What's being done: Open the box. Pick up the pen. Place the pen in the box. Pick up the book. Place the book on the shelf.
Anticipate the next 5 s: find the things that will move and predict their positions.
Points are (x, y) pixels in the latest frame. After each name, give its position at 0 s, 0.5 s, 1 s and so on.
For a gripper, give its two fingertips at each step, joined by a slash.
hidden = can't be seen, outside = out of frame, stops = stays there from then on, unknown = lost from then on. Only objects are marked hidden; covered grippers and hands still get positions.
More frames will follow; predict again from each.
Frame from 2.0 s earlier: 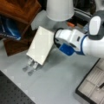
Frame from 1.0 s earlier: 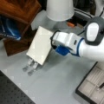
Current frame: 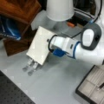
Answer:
cream-colored book: (41, 45) (41, 45) (41, 45) (41, 45) (41, 45) (41, 46) (41, 46) (41, 45) (40, 43) (40, 38) (41, 31)
gripper: (49, 41)/(56, 46) (48, 41)/(56, 45) (49, 40)/(57, 44) (50, 37)/(57, 41) (51, 37)/(57, 40) (53, 39)/(54, 39) (52, 38)/(53, 38) (50, 36)/(51, 37) (49, 34)/(50, 34) (50, 29)/(51, 29) (52, 22)/(53, 22)

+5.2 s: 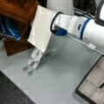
cream-colored book: (42, 28) (43, 17) (42, 9) (38, 4) (34, 2) (31, 1) (30, 2) (31, 5) (32, 6) stops
gripper: (54, 19)/(54, 19) (55, 8)/(56, 8) outside outside outside outside outside outside outside outside outside

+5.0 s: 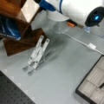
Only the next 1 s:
gripper: outside outside/(61, 8) (55, 7)/(69, 18)

